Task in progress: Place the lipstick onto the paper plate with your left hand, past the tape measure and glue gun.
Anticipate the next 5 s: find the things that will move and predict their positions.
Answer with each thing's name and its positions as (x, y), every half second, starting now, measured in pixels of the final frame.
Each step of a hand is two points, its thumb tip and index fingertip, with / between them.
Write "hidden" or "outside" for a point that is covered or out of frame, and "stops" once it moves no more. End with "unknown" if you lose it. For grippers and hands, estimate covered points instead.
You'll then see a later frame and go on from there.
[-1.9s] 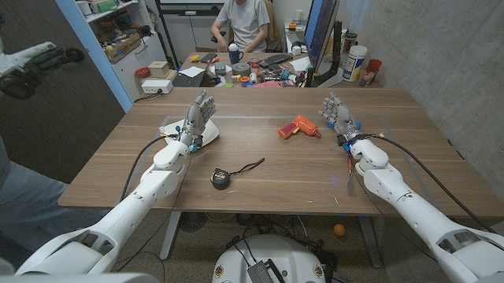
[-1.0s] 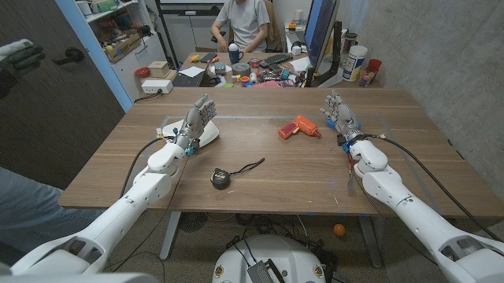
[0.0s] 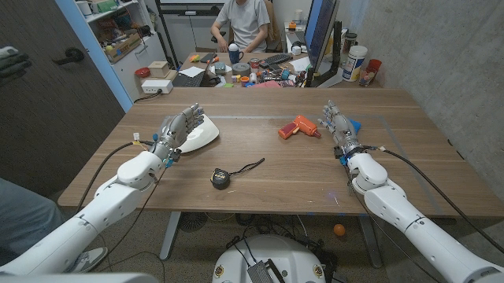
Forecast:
left robot hand: (202, 111)/(197, 103) (195, 111)/(195, 103) (184, 119)/(184, 109) (172, 130)/(168, 118) (160, 142)/(151, 128) (145, 151)/(137, 134) (130, 161)/(122, 139) (118, 168)/(109, 144) (129, 171)/(120, 148) (138, 172)/(130, 152) (143, 173)/(137, 154)
right robot hand: (318, 119)/(330, 101) (323, 117)/(336, 98) (325, 115)/(338, 96) (325, 115)/(338, 96) (324, 115)/(339, 95) (322, 116)/(336, 96) (320, 117)/(333, 97) (319, 118)/(331, 98) stops
gloved human hand: (17, 50)/(29, 57) (11, 42)/(23, 48) (12, 39)/(23, 46) (16, 41)/(28, 48) (21, 42)/(33, 50) (25, 45)/(37, 51) (29, 47)/(40, 53) (32, 50)/(43, 55) stops

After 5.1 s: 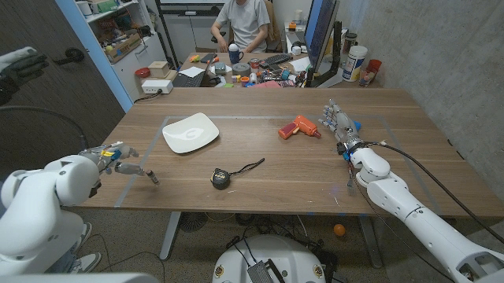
left robot hand: (144, 173)/(138, 154) (150, 174)/(144, 156) (153, 175)/(147, 160) (156, 176)/(152, 163) (158, 178)/(155, 165) (159, 179)/(156, 167) (158, 180)/(158, 169) (157, 180)/(159, 169) (156, 178)/(159, 169) (157, 178)/(161, 172) (157, 178)/(161, 176)
gloved human hand: (35, 50)/(46, 56) (37, 49)/(48, 54) (40, 47)/(51, 53) (41, 47)/(52, 53) (41, 46)/(52, 53) (40, 44)/(51, 50) (40, 46)/(51, 52) (41, 47)/(52, 53) (44, 47)/(55, 54) stops

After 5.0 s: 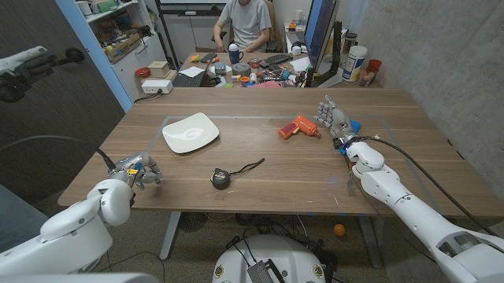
small black and silver lipstick: (154, 177) (154, 177) (156, 169) (157, 157) (157, 148) (157, 143) (160, 139) (165, 135) (169, 130) (174, 128) (178, 128)
left robot hand: (157, 178)/(161, 176) (157, 178)/(161, 177) (158, 169)/(163, 167) (159, 158)/(164, 156) (158, 148)/(164, 147) (157, 144)/(164, 142) (160, 139)/(167, 137) (166, 135)/(172, 132) (170, 129)/(176, 126) (174, 127)/(181, 123) (178, 127)/(185, 123)
gloved human hand: (46, 50)/(57, 57) (46, 52)/(57, 59) (46, 52)/(57, 59) (41, 46)/(52, 53) (35, 39)/(47, 46) (31, 33)/(43, 40) (34, 35)/(46, 42) (38, 39)/(49, 46) (42, 44)/(53, 51) stops

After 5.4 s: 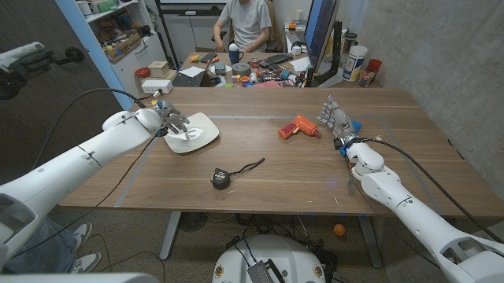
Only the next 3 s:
left robot hand: (182, 127)/(189, 123) (180, 130)/(189, 123) (178, 133)/(188, 124) (180, 128)/(189, 116) (189, 112)/(192, 96) (198, 95)/(194, 76) (203, 86)/(195, 64)
right robot hand: (317, 118)/(329, 96) (318, 117)/(329, 95) (318, 116)/(330, 94) (318, 113)/(330, 91) (317, 105)/(330, 83) (316, 97)/(330, 75) (316, 93)/(330, 71)

